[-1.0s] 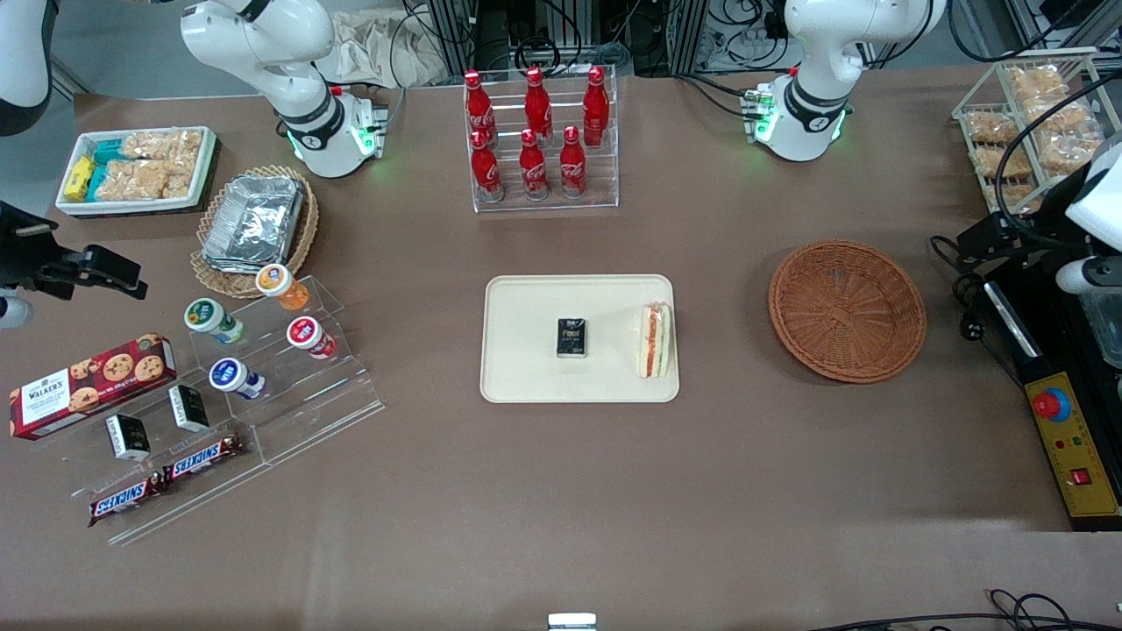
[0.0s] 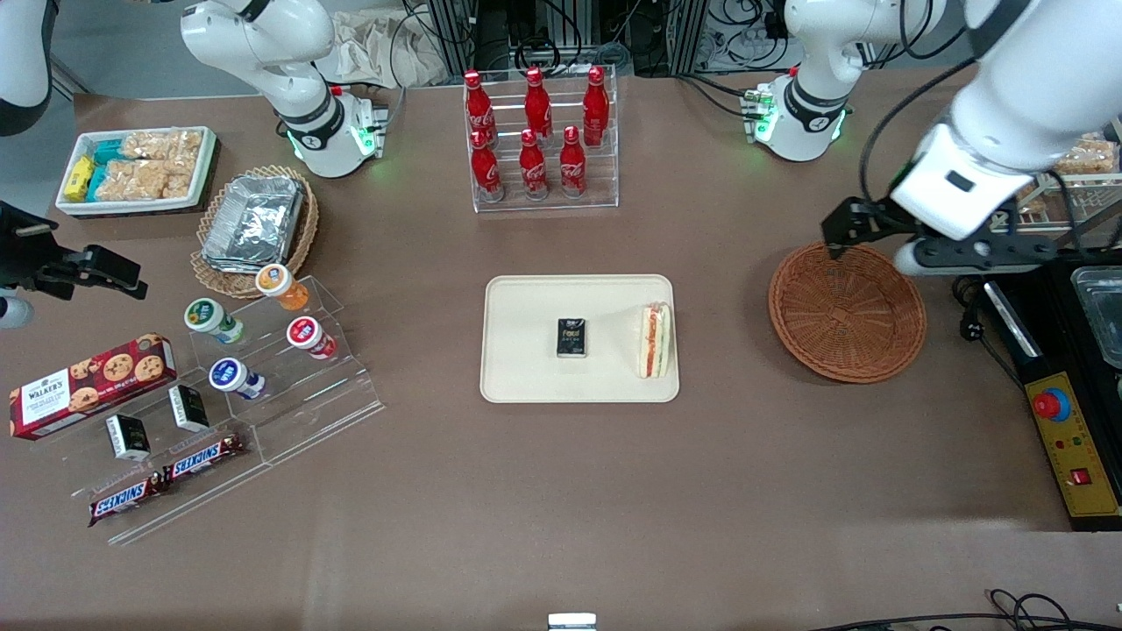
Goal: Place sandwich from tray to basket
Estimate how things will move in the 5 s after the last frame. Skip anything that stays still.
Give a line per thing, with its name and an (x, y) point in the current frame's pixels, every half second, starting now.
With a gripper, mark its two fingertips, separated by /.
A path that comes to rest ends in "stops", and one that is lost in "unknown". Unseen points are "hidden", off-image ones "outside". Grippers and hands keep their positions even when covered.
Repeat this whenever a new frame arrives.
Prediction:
wrapped triangular sandwich: (654, 340) (654, 340) (654, 340) (654, 340) (654, 340) (654, 340) (662, 342) (675, 345) (699, 344) (785, 322) (870, 301)
gripper: (833, 254)/(904, 251) (708, 262)/(773, 258) (658, 275)/(715, 272) (633, 296)/(684, 290) (625, 312)/(671, 304) (629, 310)/(674, 302) (643, 314)/(664, 311) (644, 323)/(655, 320) (679, 311)/(687, 308) (758, 288)/(766, 282) (867, 268)/(874, 261)

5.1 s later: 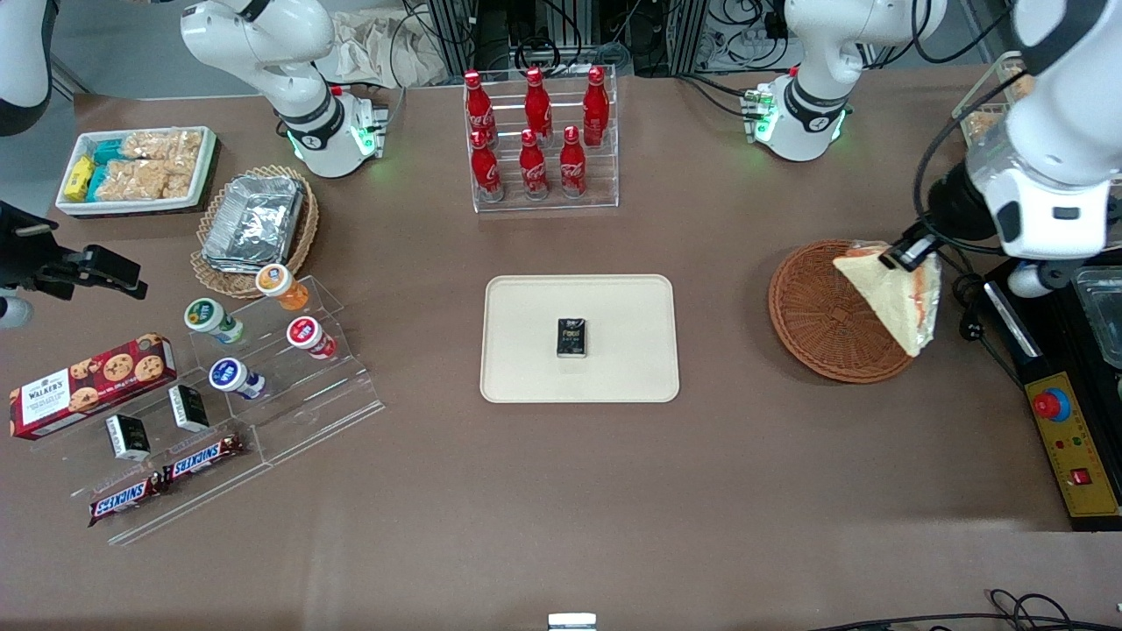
wrapped triangular sandwich: (894, 294) (891, 297) (873, 312) (860, 316) (853, 314) (846, 313) stops
gripper: (889, 265)/(895, 258) (891, 272)/(896, 265) (863, 297)/(866, 289) (860, 309)/(862, 302) (847, 306)/(849, 299) (838, 300)/(840, 293) (836, 308)/(842, 284) (840, 315)/(850, 274) (861, 298)/(877, 255) (890, 257)/(941, 229) (903, 212)/(978, 216)

